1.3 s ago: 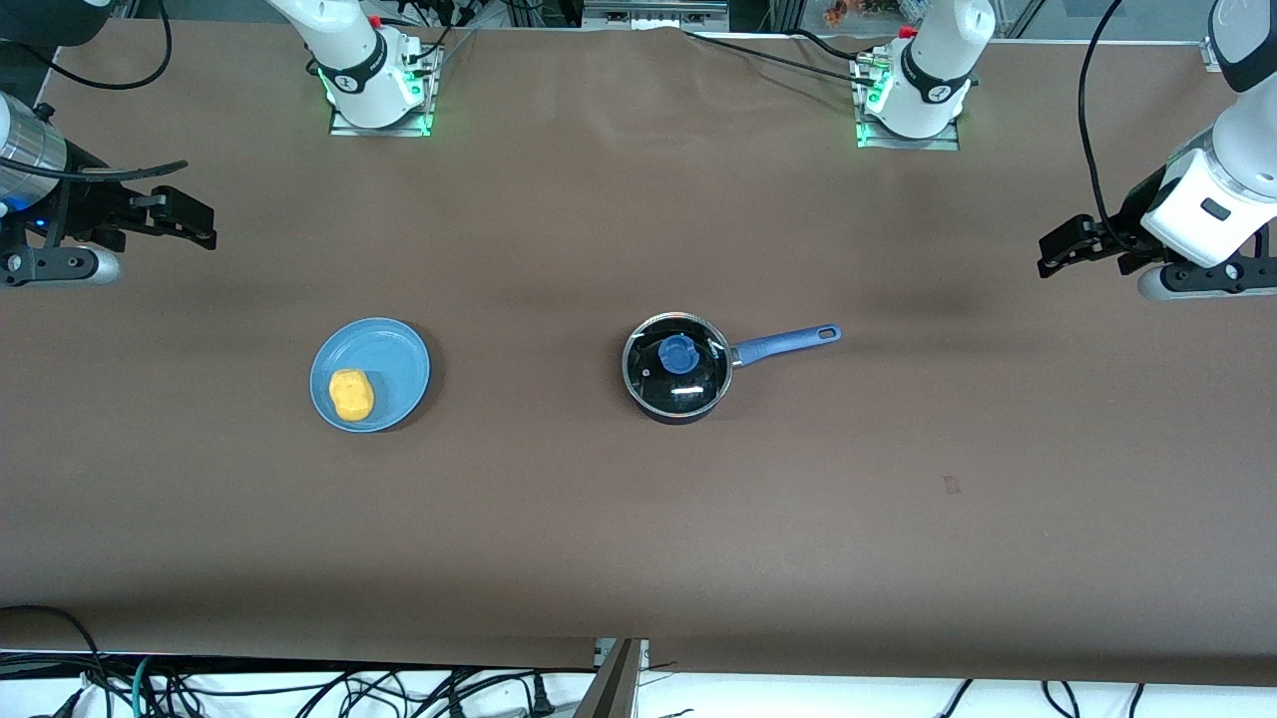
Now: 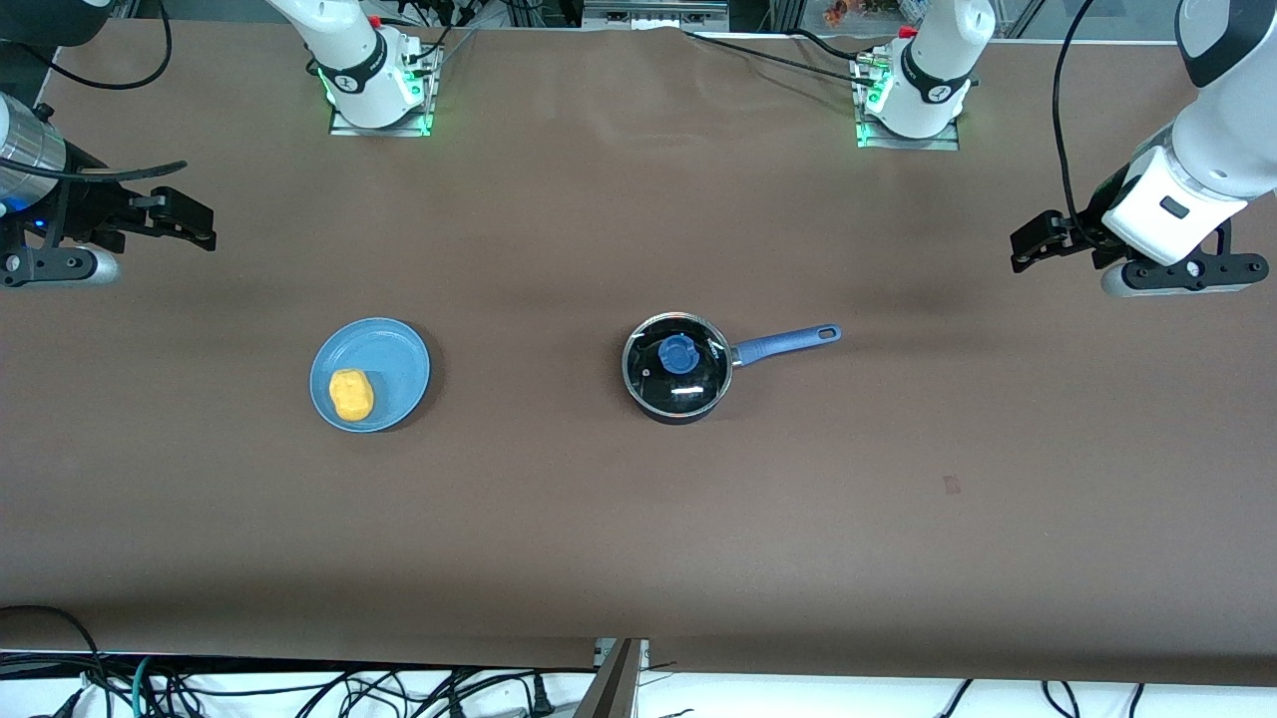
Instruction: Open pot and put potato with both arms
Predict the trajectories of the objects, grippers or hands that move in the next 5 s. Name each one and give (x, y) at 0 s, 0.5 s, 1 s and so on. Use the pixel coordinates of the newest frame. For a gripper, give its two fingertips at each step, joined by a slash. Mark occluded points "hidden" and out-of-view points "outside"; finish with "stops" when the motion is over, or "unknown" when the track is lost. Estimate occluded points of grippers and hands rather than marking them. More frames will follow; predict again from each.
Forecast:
glass lid with blue knob: (676, 363) (676, 363) (676, 363) (676, 363) (676, 363) (676, 363) (676, 363) (676, 363) (676, 363) (695, 358) (808, 349)
robot's left gripper: (1015, 265)/(1089, 261) (1015, 266)/(1089, 262) (979, 272)/(1050, 262) (769, 308)/(834, 298) (672, 371)/(727, 350) (636, 366)/(688, 345) (649, 379)/(700, 356) (651, 366)/(701, 344) (663, 365)/(695, 351) (672, 356)/(705, 344) (779, 332)/(819, 324)
robot's right gripper: (126, 246)/(209, 243) (126, 246)/(209, 244) (126, 246)/(209, 244) (124, 247)/(207, 246) (126, 249)/(208, 247) (122, 253)/(204, 252) (182, 314)/(252, 314) (259, 376)/(317, 373) (302, 404)/(355, 400) (329, 408)/(382, 400) (330, 406)/(381, 396)

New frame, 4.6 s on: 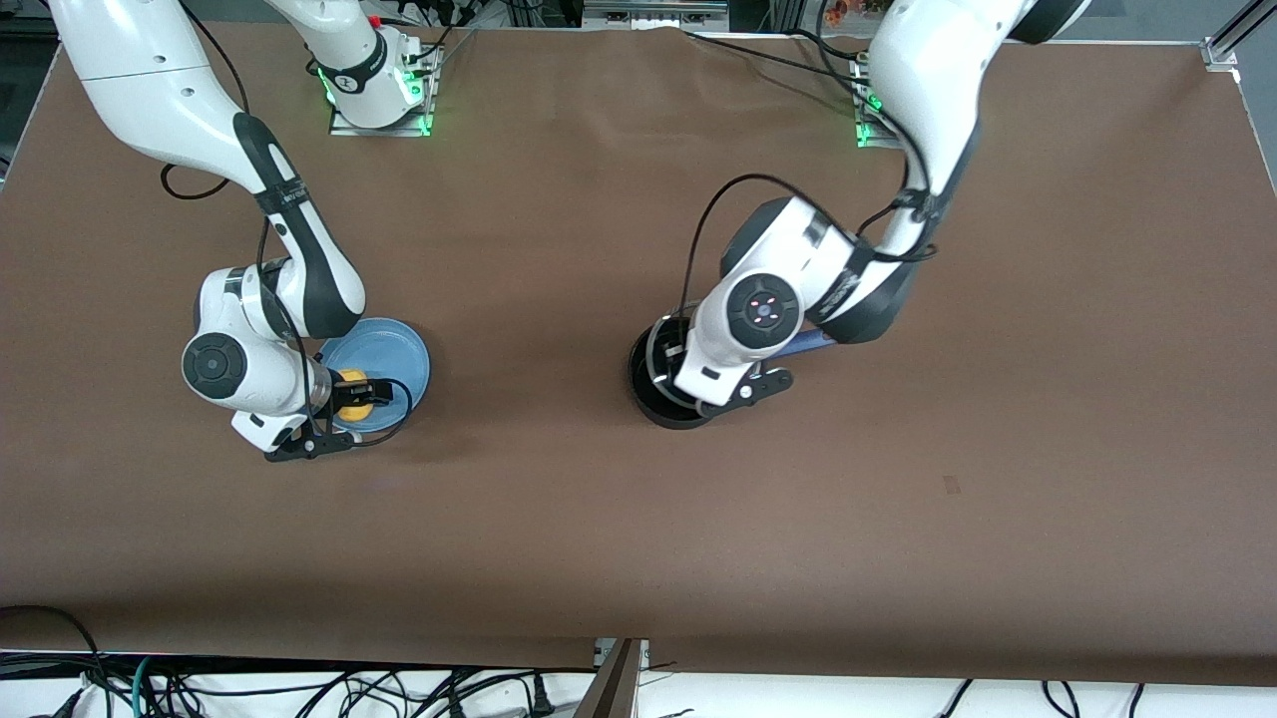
yellow potato: (351, 395) (353, 395) (356, 395) (427, 381) (591, 357) (676, 353) (678, 388) (699, 389) (701, 377) (686, 371) (686, 369)
glass lid with blue knob: (698, 357) (833, 347) (959, 363) (968, 366) (939, 368) stops
robot's left gripper: (683, 349)/(717, 336) (827, 340)/(866, 334) (1015, 355)/(1052, 357) (955, 353)/(988, 356) (929, 354)/(964, 359) (953, 351)/(1010, 359) (1018, 289)/(1091, 289) (1057, 284)/(1135, 281) (1055, 290)/(1133, 287) (1047, 295)/(1124, 292) (1045, 299)/(1121, 296)
robot's right gripper: (329, 408)/(381, 400) (333, 405)/(380, 396) (339, 405)/(371, 399) (397, 397)/(432, 391) (571, 356)/(606, 360) (667, 354)/(698, 363) (653, 358)/(702, 374) (567, 368)/(628, 374) (386, 369)/(458, 361) (229, 300)/(310, 301) (103, 241)/(190, 250)

